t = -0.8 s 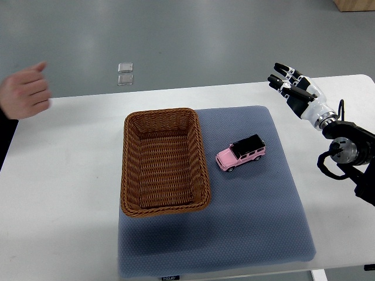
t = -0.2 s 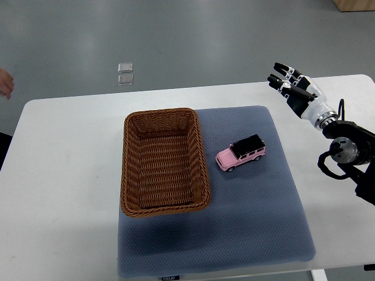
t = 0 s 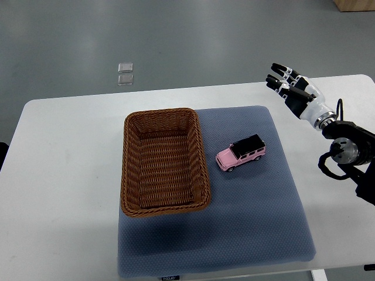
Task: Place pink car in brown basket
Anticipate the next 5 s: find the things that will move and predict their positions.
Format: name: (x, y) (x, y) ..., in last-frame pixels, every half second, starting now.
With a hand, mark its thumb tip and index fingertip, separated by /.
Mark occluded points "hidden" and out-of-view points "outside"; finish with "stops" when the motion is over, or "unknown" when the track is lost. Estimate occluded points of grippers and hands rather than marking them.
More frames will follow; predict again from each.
pink toy car: (241, 153) (241, 153) (241, 153) (241, 153) (241, 153) (237, 149) (219, 132) (200, 115) (185, 131) (169, 155) (167, 159)
right robot hand: (282, 90)/(268, 84) (272, 93)/(254, 88) (263, 125)/(242, 112) (257, 152)/(233, 132) (257, 157)/(235, 140) (252, 151)/(233, 140) (236, 133)/(215, 120) (219, 115)/(198, 101) (202, 130)/(180, 116) (184, 152)/(162, 138) (203, 147)/(181, 132)

